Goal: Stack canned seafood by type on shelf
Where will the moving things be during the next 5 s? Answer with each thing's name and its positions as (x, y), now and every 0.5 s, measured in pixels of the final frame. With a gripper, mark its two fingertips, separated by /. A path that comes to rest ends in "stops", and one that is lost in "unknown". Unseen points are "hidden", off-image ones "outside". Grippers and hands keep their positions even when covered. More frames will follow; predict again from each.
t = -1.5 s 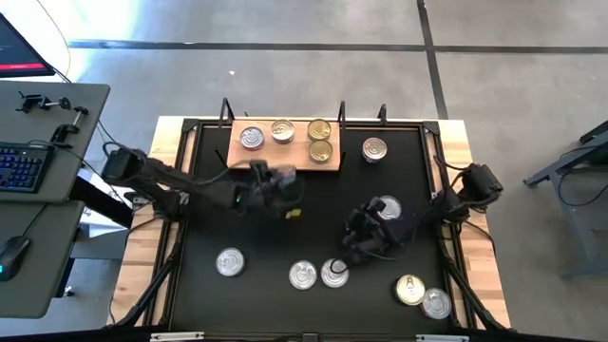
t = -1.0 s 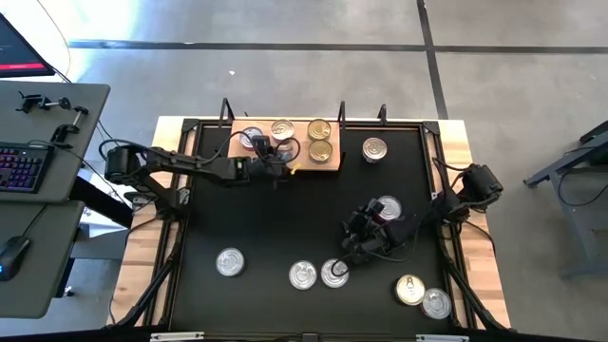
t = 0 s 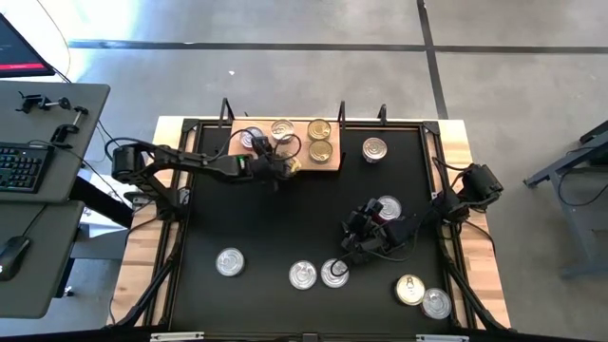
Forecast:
small can with purple label: (286, 164) (289, 176) (292, 188) (294, 194) (293, 182) (291, 160) (289, 154) stops
left gripper: (276, 159)/(295, 170) (282, 169)/(293, 184) (288, 178)/(292, 198) (292, 183)/(291, 204) (292, 172)/(288, 193) (290, 148)/(283, 171) (289, 143)/(280, 164) (288, 143)/(279, 163) (285, 145)/(276, 164) (277, 150)/(271, 170) (270, 155)/(265, 175)
right gripper: (342, 223)/(364, 205) (341, 224)/(362, 206) (340, 225)/(361, 207) (338, 225)/(360, 207) (338, 225)/(359, 207) (338, 225)/(359, 207) (338, 225)/(359, 207) (338, 225)/(359, 207) (335, 226)/(354, 207) (328, 227)/(342, 208) (321, 228)/(329, 209)

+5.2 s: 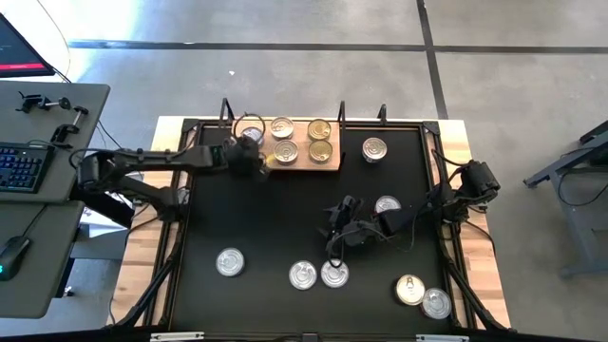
silver can with red label: (389, 209) (389, 209) (388, 209) (387, 209) (371, 211) (346, 215) (327, 218) (313, 220) (290, 223) stops
left gripper: (267, 157)/(263, 178) (264, 148)/(258, 170) (272, 167)/(268, 185) (283, 193)/(282, 205) (289, 209)/(287, 219) (292, 218)/(287, 227) (297, 221)/(293, 230) (305, 218)/(302, 228) (283, 223)/(287, 237) stops
right gripper: (318, 229)/(324, 209) (318, 229)/(324, 209) (340, 226)/(349, 205) (366, 223)/(381, 200) (363, 223)/(376, 200) (338, 225)/(348, 203) (324, 228)/(331, 207) (316, 232)/(323, 212) (311, 229)/(321, 215) (310, 228)/(320, 216) (312, 234)/(321, 221)

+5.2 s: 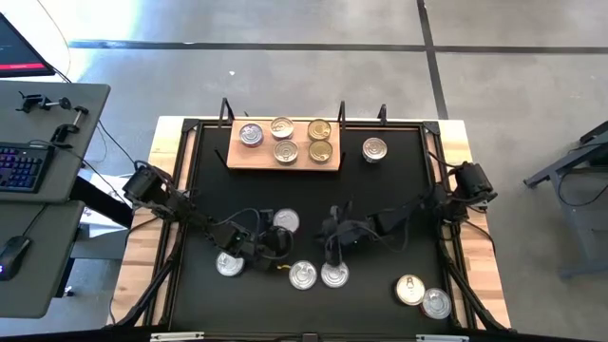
silver can with red label: (286, 222) (290, 228) (291, 228) (292, 227) (293, 227) (294, 226) (284, 211) (268, 186) (253, 164) (249, 160) (249, 158)
left gripper: (281, 227)/(286, 233) (285, 229)/(291, 237) (286, 227)/(291, 237) (287, 224)/(291, 237) (290, 221)/(293, 236) (292, 219)/(294, 235) (280, 205)/(287, 219) (259, 183)/(276, 192) (242, 164)/(266, 169) (238, 159)/(261, 164) (238, 156)/(261, 162)
right gripper: (313, 237)/(321, 223) (310, 235)/(316, 221) (305, 234)/(310, 221) (300, 234)/(304, 221) (298, 233)/(301, 221) (300, 232)/(302, 220) (303, 233)/(304, 219) (305, 235)/(306, 217) stops

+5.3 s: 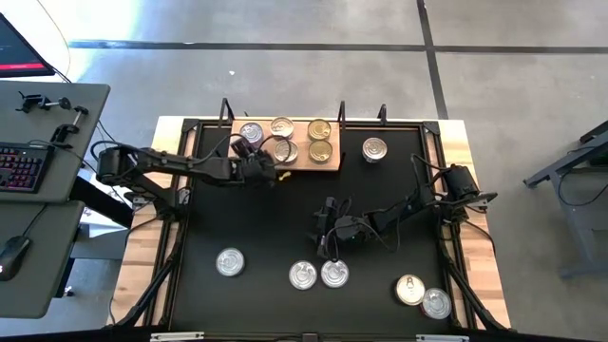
silver pull-tab can: (334, 273) (334, 273) (334, 273) (334, 273) (334, 273) (334, 273) (334, 273) (334, 273) (334, 273) (319, 235) (313, 226)
left gripper: (237, 154)/(261, 160) (239, 144)/(260, 157) (251, 168)/(270, 180) (264, 192)/(280, 204) (286, 222)/(298, 233) (292, 232)/(303, 243) (291, 244)/(298, 256) (278, 261)/(280, 273) (272, 256)/(275, 269) (279, 245)/(283, 259) (293, 223)/(297, 240)
right gripper: (307, 236)/(309, 216) (307, 236)/(309, 216) (321, 239)/(322, 218) (336, 243)/(336, 220) (365, 269)/(362, 247) (387, 285)/(389, 264) (390, 292)/(394, 269) (364, 284)/(368, 259) (338, 279)/(343, 258) (323, 245)/(330, 228) (322, 239)/(327, 220)

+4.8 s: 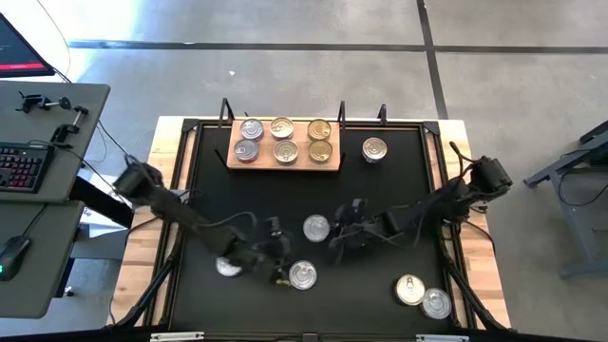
silver pull-tab can: (316, 228) (308, 223) (302, 223) (304, 221) (305, 220) (304, 219) (300, 219) (301, 219) (301, 225) (298, 228) (293, 228)
left gripper: (290, 232)/(294, 244) (298, 211)/(301, 234) (290, 219)/(298, 237) (293, 215)/(304, 235) (293, 217)/(306, 233) (292, 220)/(306, 233) (288, 221)/(303, 234) (291, 220)/(309, 231) (297, 228)/(307, 235) (300, 231)/(304, 236) (291, 226)/(292, 233)
right gripper: (326, 239)/(331, 220) (317, 238)/(322, 219) (316, 235)/(322, 218) (310, 234)/(315, 215) (310, 231)/(316, 213) (312, 229)/(318, 213) (317, 232)/(323, 218) (316, 239)/(321, 224) (314, 240)/(316, 226) (307, 236)/(308, 223) (300, 235)/(300, 222)

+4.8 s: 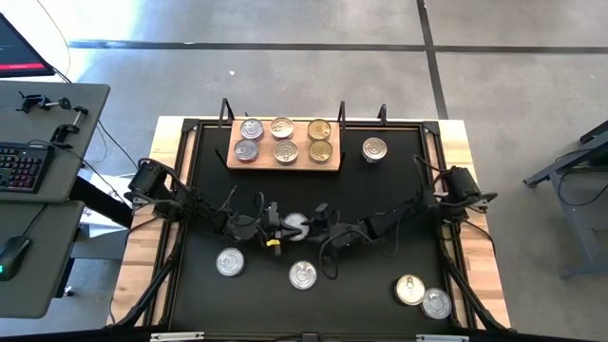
silver pull-tab can: (295, 227) (288, 229) (289, 229) (290, 235) (287, 238) (286, 237) (286, 233) (283, 230) (281, 226) (288, 227) (289, 228)
left gripper: (299, 229)/(301, 234) (279, 221)/(277, 231) (269, 219)/(270, 234) (281, 228)/(279, 238) (285, 233)/(284, 246) (286, 236)/(285, 246) (285, 236)/(285, 243) (282, 235)/(284, 241) (280, 233)/(284, 239) (288, 231)/(290, 236) (289, 227)/(289, 234)

